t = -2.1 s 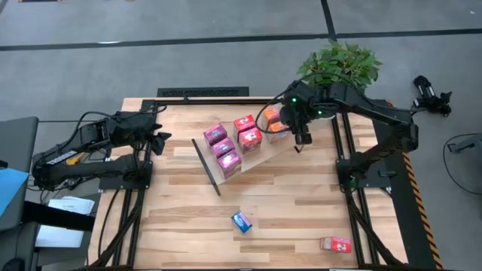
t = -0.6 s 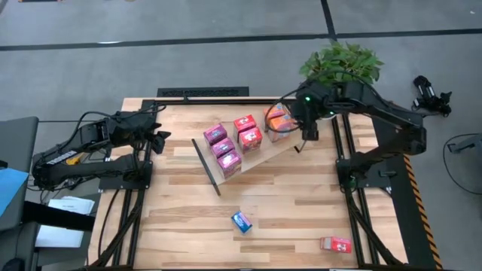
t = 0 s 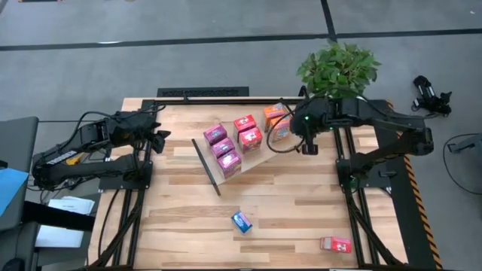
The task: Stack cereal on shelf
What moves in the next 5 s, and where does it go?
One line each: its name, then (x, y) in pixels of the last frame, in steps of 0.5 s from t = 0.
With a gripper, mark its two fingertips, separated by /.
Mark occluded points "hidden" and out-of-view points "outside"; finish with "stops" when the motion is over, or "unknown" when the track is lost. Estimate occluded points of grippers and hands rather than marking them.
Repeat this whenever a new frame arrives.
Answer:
robot's right gripper: (293, 133)/(293, 132) (288, 128)/(288, 126) (284, 130)/(284, 129) (285, 126)/(285, 126) (283, 132)/(283, 130) (301, 174)/(301, 171) (328, 224)/(333, 213) (341, 245)/(345, 233) (344, 250)/(345, 237) (338, 242)/(336, 229) (332, 240)/(333, 223)

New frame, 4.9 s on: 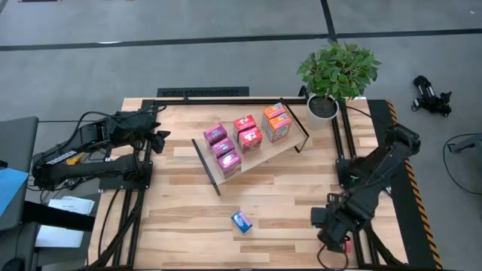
red cereal box: (336, 245) (336, 245) (336, 244) (335, 240) (333, 234) (334, 232) hidden hidden hidden hidden (330, 225)
robot's right gripper: (331, 237)/(331, 222) (342, 252)/(345, 235) (341, 252)/(343, 235) (339, 253)/(342, 236) (342, 251)/(344, 234) (344, 245)/(349, 231) (331, 229)/(332, 229) (332, 229)/(332, 229) (320, 225)/(321, 225) (307, 223)/(307, 221) (341, 243)/(328, 226)

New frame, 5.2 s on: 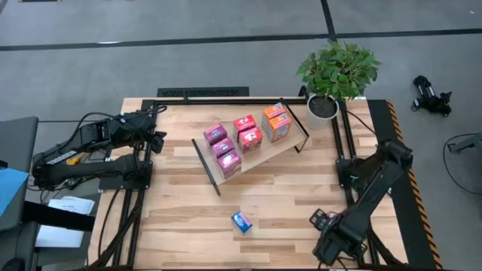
red cereal box: (330, 225) (330, 225) (329, 227) (310, 231) (281, 207) (272, 173) (265, 162) (259, 158) (258, 156) stops
robot's right gripper: (345, 246)/(326, 229) (341, 243)/(324, 228) (334, 240)/(325, 232) (315, 238)/(309, 231) (277, 208)/(276, 199) (280, 176)/(279, 167) (271, 162)/(268, 154) (263, 158)/(259, 150) (263, 156)/(260, 148) stops

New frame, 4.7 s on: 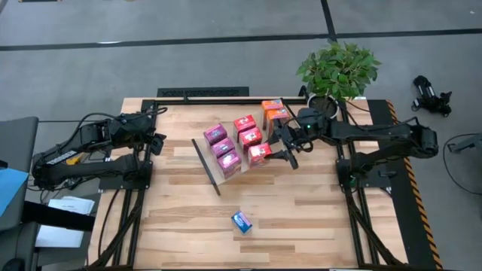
robot's right gripper: (263, 157)/(259, 146) (268, 154)/(265, 142) (270, 150)/(268, 138) (270, 152)/(269, 140) (277, 151)/(277, 142) (272, 152)/(272, 152) (270, 151)/(270, 149) (280, 138)/(280, 137) (276, 135)/(276, 134) (276, 135)/(276, 134) (280, 182)/(279, 179)

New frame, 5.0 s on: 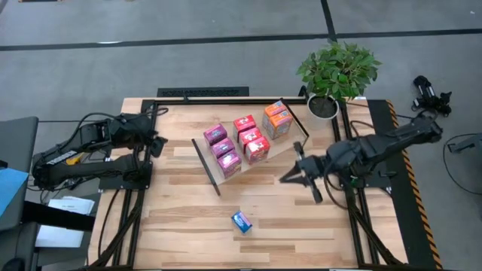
blue cereal box: (242, 221) (242, 221) (242, 221) (242, 221) (242, 221) (254, 226) (269, 232) (274, 234) stops
robot's left gripper: (159, 133)/(168, 140) (168, 167)/(169, 169) (198, 205)/(198, 205) (217, 221)/(217, 221) (228, 216)/(228, 216) (239, 224)/(239, 224) (261, 234)/(261, 234) (263, 229)/(263, 229) stops
robot's right gripper: (280, 182)/(279, 179) (282, 184)/(281, 183) (283, 186)/(283, 186) (283, 187)/(283, 187) (280, 193)/(280, 191) (278, 214)/(278, 212) (288, 227)/(287, 226) (310, 246)/(306, 236) (286, 250)/(282, 231) (280, 251)/(277, 233) (277, 250)/(276, 230)

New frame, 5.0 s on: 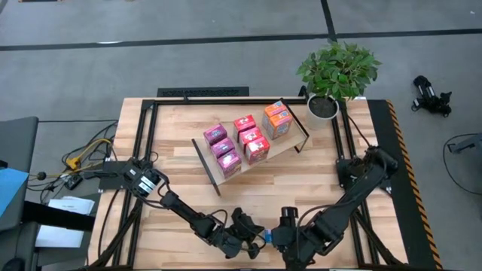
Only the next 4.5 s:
blue cereal box: (276, 236) hidden hidden (288, 221) (292, 173) (288, 145) (285, 139) stops
robot's left gripper: (265, 229)/(265, 229) (265, 228)/(265, 228) (265, 228)/(265, 228) (262, 239)/(262, 239) (249, 234)/(249, 234) (233, 225)/(233, 225) (229, 220)/(229, 220) stops
robot's right gripper: (277, 250)/(276, 230) (276, 244)/(275, 226) (275, 243)/(275, 230) (287, 234)/(285, 226) (303, 173)/(302, 165) (293, 149)/(290, 141) (290, 143)/(287, 135) (291, 144)/(287, 135) (291, 142)/(286, 131) (291, 139)/(286, 127)

